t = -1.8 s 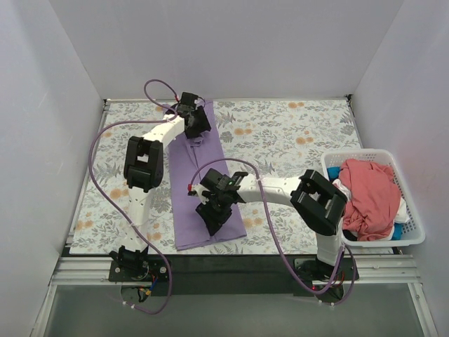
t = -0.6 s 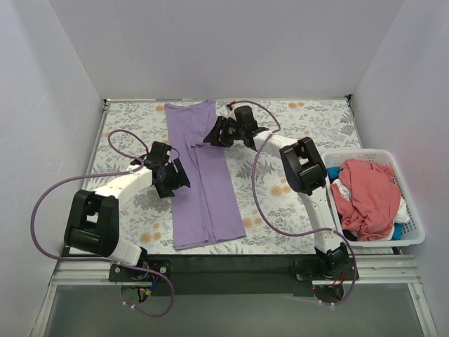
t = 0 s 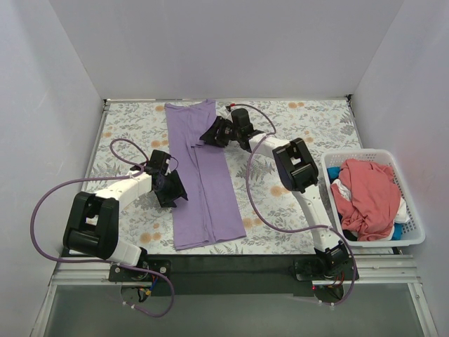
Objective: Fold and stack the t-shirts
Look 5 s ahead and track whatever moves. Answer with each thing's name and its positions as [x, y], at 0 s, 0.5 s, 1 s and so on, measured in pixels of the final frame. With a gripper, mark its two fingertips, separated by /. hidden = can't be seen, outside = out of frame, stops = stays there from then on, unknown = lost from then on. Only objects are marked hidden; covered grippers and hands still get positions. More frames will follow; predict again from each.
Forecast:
purple t-shirt: [202, 177] [202, 177] [202, 177] [202, 177] [202, 177] [206, 176] [221, 174] stops
robot's left gripper: [176, 205]/[187, 199] [177, 208]/[187, 203] [178, 218]/[186, 214] [178, 227]/[188, 221] [180, 209]/[191, 202] [185, 205]/[196, 198] [202, 201]/[214, 196] [193, 200]/[209, 193] [184, 229]/[204, 223] [189, 235]/[206, 230] [191, 238]/[207, 234]
robot's right gripper: [200, 138]/[205, 142] [201, 141]/[201, 141] [206, 139]/[206, 139] [206, 141]/[208, 143] [207, 130]/[211, 130] [213, 139]/[218, 140] [237, 133]/[242, 134] [253, 143]/[261, 144] [257, 223]/[268, 220] [257, 227]/[265, 225] [259, 232]/[259, 232]

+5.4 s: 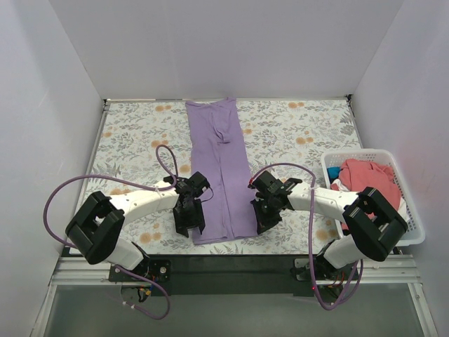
purple t-shirt: [222, 173] [222, 173] [222, 180] [220, 163] [218, 153] [218, 150] [218, 149] [218, 149] [218, 149] [217, 153] [215, 157]
robot's left gripper: [188, 236]/[201, 233] [194, 239]/[199, 238] [198, 244]/[199, 244] [198, 206]/[199, 206] [194, 168]/[195, 167] [193, 158]/[194, 158] [189, 160]/[199, 156] [206, 164]/[213, 161] [213, 184]/[217, 182] [214, 190]/[217, 189] [201, 183]/[211, 179]
robot's right gripper: [259, 232]/[259, 232] [259, 232]/[259, 232] [260, 238]/[260, 238] [252, 203]/[252, 203] [241, 160]/[241, 160] [246, 150]/[246, 150] [243, 154]/[244, 154] [232, 156]/[235, 155] [229, 167]/[231, 166] [225, 148]/[227, 147] [224, 135]/[228, 134]

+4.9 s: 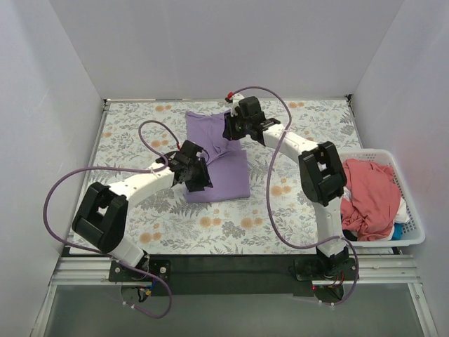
robot's left gripper: [204, 188]/[212, 185] [191, 175]/[202, 169] [192, 159]/[200, 153] [186, 146]/[194, 138] [196, 195]/[198, 193] [186, 199]/[192, 193] [188, 196]/[195, 190] [203, 193]/[206, 191] [194, 204]/[196, 201] [167, 189]/[173, 183] [160, 199]/[170, 191]
robot's right gripper: [223, 135]/[227, 134] [237, 163]/[240, 161] [243, 174]/[246, 173] [239, 180]/[242, 179] [234, 190]/[236, 189] [237, 189]/[239, 189] [216, 202]/[218, 202] [227, 195]/[228, 195] [238, 197]/[239, 197] [191, 189]/[192, 188] [182, 203]/[184, 204]

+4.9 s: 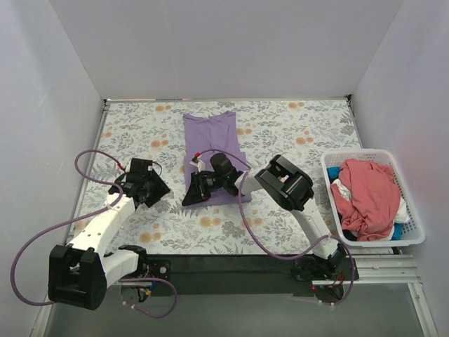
purple t-shirt: [215, 160] [215, 160] [215, 160] [215, 160] [215, 160] [215, 160] [215, 160] [215, 160] [215, 164] [222, 186] [224, 197]
robot's left gripper: [160, 198]/[168, 191] [166, 204]/[181, 192] [179, 210]/[197, 201] [181, 210]/[198, 202] [180, 210]/[198, 202] [182, 210]/[200, 203] [183, 206]/[196, 201] [185, 208]/[198, 204] [194, 207]/[196, 206] [193, 230]/[196, 230] [194, 229]/[196, 228]
robot's right gripper: [182, 204]/[183, 204] [203, 183]/[207, 181] [240, 196]/[251, 193] [244, 199]/[252, 197] [243, 198]/[251, 196] [244, 198]/[244, 198] [244, 198]/[244, 198] [244, 198]/[244, 198] [244, 198]/[244, 198] [257, 233]/[257, 233] [263, 223]/[263, 223]

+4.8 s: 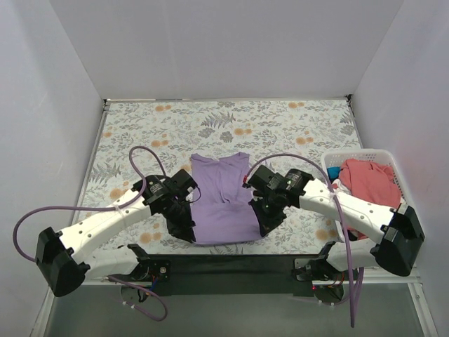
purple t-shirt: [224, 201] [224, 189] [224, 184] [224, 180] [224, 177] [223, 174] [223, 174] [223, 173] stops
robot's left gripper: [192, 240]/[194, 240] [190, 205]/[192, 204] [191, 180]/[193, 179] [191, 166]/[193, 165] [194, 161]/[196, 160] [191, 166]/[193, 165] [189, 167]/[191, 166] [180, 162]/[193, 152] [203, 167]/[206, 165] [191, 151]/[197, 147] [193, 149]/[196, 146]
robot's right gripper: [263, 234]/[263, 234] [260, 203]/[260, 203] [258, 175]/[258, 175] [254, 163]/[254, 163] [253, 159]/[253, 159] [250, 160]/[250, 160] [245, 155]/[246, 155] [244, 154]/[250, 153] [238, 157]/[240, 156] [235, 143]/[238, 142] [224, 134]/[227, 134]

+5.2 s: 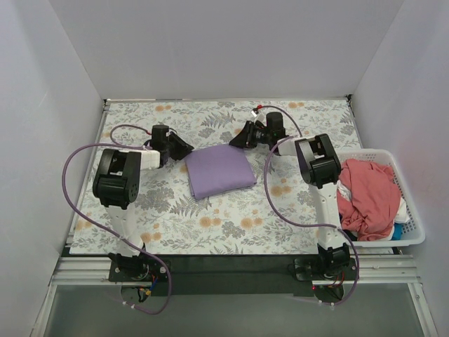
purple t-shirt: [220, 171] [220, 169] [219, 169] [219, 169] [219, 169] [219, 169] [219, 169] [219, 169] [223, 164] [274, 140] [307, 124]
robot's left gripper: [190, 151]/[192, 148] [185, 144]/[193, 134] [199, 194]/[200, 193] [185, 187]/[191, 181] [169, 187]/[183, 176] [169, 191]/[185, 179] [154, 180]/[173, 169] [154, 180]/[172, 169] [154, 181]/[173, 170] [156, 185]/[175, 175] [158, 192]/[178, 183]
robot's right gripper: [231, 143]/[232, 143] [241, 138]/[243, 139] [241, 182]/[242, 183] [238, 177]/[239, 177] [208, 188]/[209, 189] [217, 168]/[222, 167] [239, 176]/[254, 172] [237, 179]/[247, 175] [249, 165]/[249, 165] [306, 124]/[306, 124] [347, 127]/[347, 127]

